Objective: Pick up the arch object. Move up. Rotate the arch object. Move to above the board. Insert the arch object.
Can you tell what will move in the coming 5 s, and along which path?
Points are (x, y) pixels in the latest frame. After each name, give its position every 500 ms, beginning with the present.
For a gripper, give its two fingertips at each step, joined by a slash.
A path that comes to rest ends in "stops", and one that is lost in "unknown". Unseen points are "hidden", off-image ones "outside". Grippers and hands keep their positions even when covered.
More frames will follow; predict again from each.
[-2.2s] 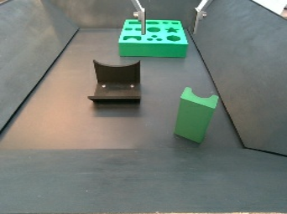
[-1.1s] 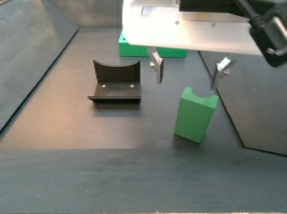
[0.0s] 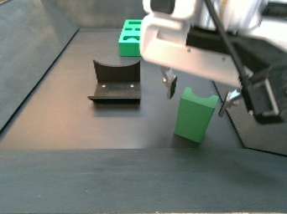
green arch block: (196, 115) (195, 115) (192, 115) (193, 105) (194, 95) (193, 71) (189, 30) (188, 7) (189, 7) stops
gripper: (173, 96)/(218, 111) (181, 107)/(207, 116) (182, 108)/(201, 115) (181, 106)/(200, 113) (182, 94)/(203, 101) (181, 64)/(202, 71) (179, 18)/(199, 23) outside/(196, 1) outside/(195, 2) outside/(194, 2) outside/(191, 1)

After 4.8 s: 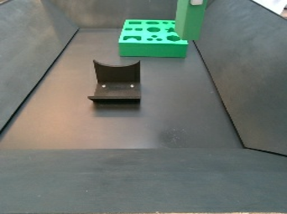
green arch block: (191, 6) (190, 6) (189, 6) (189, 6) (189, 6) (189, 7) (191, 13) (186, 40) (183, 56) (180, 70) (179, 72)
gripper: outside/(192, 1) outside/(189, 1) outside/(185, 1) outside/(182, 0) outside outside (199, 4)/(180, 4) (192, 34)/(176, 35) (187, 57)/(173, 57) (185, 67)/(171, 67) (193, 67)/(162, 67)

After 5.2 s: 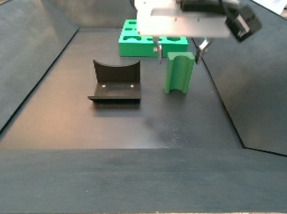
gripper: (194, 62)/(161, 62) (199, 43)/(165, 43) (196, 43)/(167, 49) (192, 41)/(171, 52) (187, 40)/(177, 54) (181, 39)/(183, 55) (176, 39)/(190, 55) (171, 40)/(195, 54) (167, 42)/(199, 52) (165, 44)/(200, 49) (165, 46)/(200, 47)

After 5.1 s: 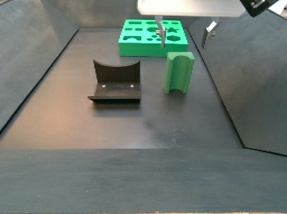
green arch block: (179, 72) (180, 72) (181, 69) (183, 50) (187, 25) (191, 6) (194, 0) hidden hidden hidden hidden
gripper: (165, 47)/(200, 48) (164, 63)/(197, 63) (172, 69)/(186, 70) (174, 48)/(190, 48) (177, 22)/(194, 22) outside outside outside outside outside outside

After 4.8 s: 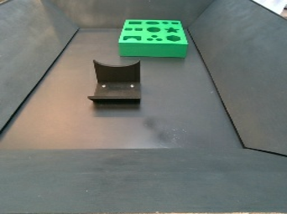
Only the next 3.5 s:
green arch block: hidden hidden (138, 9) (133, 19) (133, 21) (131, 22) (131, 23) (133, 25)
gripper: outside outside (131, 9)/(142, 9) (127, 17)/(138, 18) (128, 19)/(139, 20) (125, 20)/(136, 21) (126, 21)/(137, 21) (127, 22)/(138, 22)

